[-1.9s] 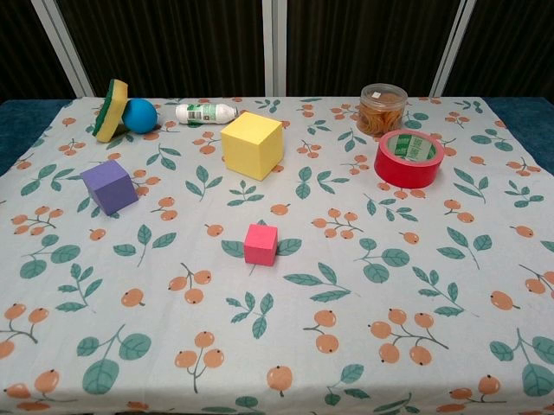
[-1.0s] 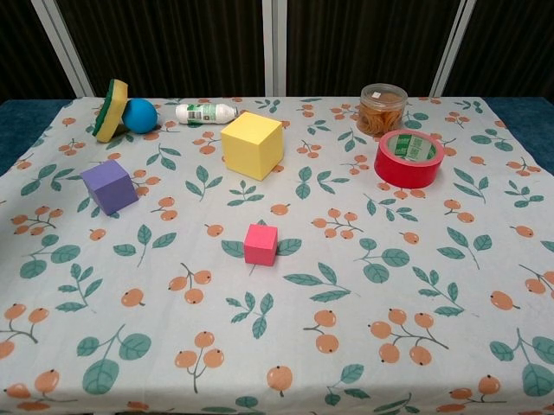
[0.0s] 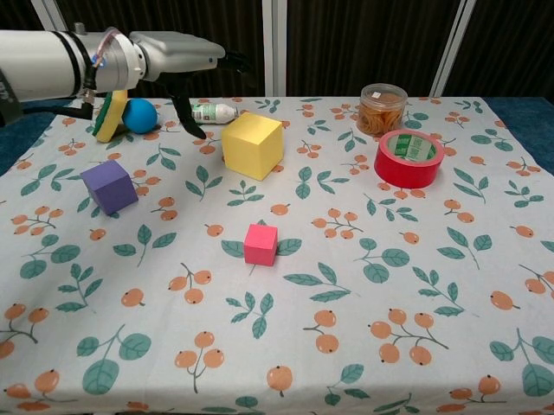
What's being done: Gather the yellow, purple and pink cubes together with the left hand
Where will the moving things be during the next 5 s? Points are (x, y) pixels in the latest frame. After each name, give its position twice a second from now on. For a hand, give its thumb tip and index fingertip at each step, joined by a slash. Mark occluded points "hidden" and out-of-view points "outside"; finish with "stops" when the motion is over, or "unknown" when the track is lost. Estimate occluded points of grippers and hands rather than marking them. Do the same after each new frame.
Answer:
yellow cube: (252, 145) (252, 145) (253, 139) (224, 142) (206, 150) (198, 155) stops
purple cube: (110, 187) (110, 187) (110, 187) (110, 187) (110, 187) (110, 187) (110, 187) (109, 188) (115, 186) (162, 182) (186, 188)
five-fingered robot hand: (203, 137)/(255, 85) (226, 157)/(266, 110) (242, 152)/(263, 109) (217, 154)/(232, 111) (190, 153)/(205, 102) (145, 158)/(169, 102) (95, 185)/(135, 136) (86, 201)/(123, 163) (101, 199)/(127, 165) (145, 196)/(176, 163) (171, 201)/(202, 170)

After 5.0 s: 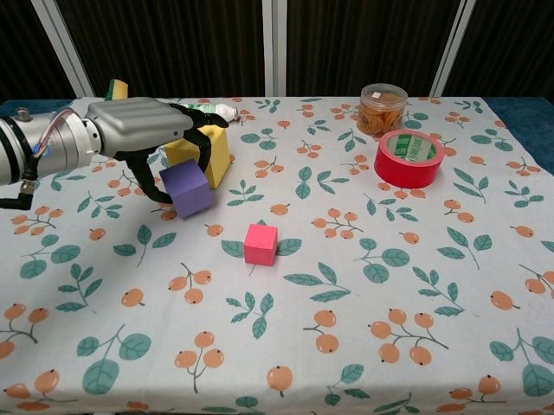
purple cube: (186, 188) (190, 192) (190, 195) (190, 196) (189, 195) (184, 191) (189, 185) (194, 181) stops
five-fingered robot hand: (171, 201)/(202, 170) (176, 202)/(210, 167) (183, 191)/(232, 130) (191, 194)/(252, 109) (183, 203)/(244, 125) (171, 204)/(230, 131) (173, 195)/(232, 123) (180, 192)/(235, 118) (178, 190)/(235, 111) (190, 234)/(258, 181) (221, 253)/(279, 227)

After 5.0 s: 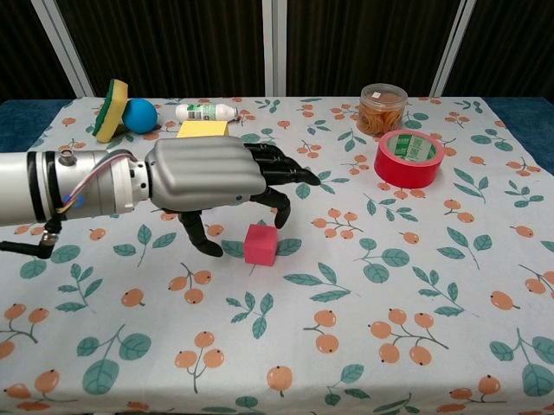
pink cube: (261, 245) (261, 245) (258, 246) (239, 214) (212, 210) (194, 208) stops
five-fingered robot hand: (221, 253)/(279, 227) (236, 252)/(283, 232) (240, 257)/(275, 239) (223, 227)/(252, 205) (197, 222)/(225, 202) (179, 219)/(207, 201) (176, 218)/(205, 200) (177, 216)/(216, 194) (178, 197)/(232, 155) (191, 215)/(260, 149) (185, 222)/(257, 161)

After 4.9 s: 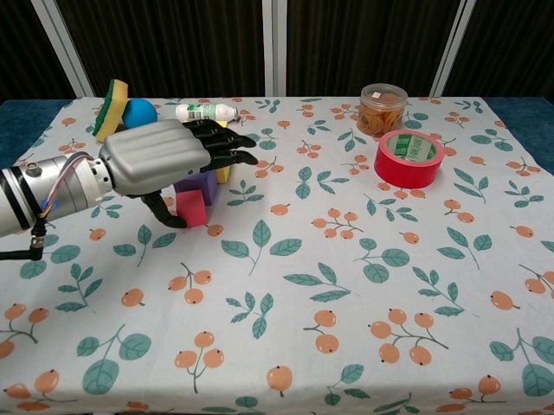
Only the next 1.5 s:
five-fingered robot hand: (184, 224)/(256, 163) (187, 216)/(258, 156) (183, 217)/(253, 153) (87, 143)/(124, 39)

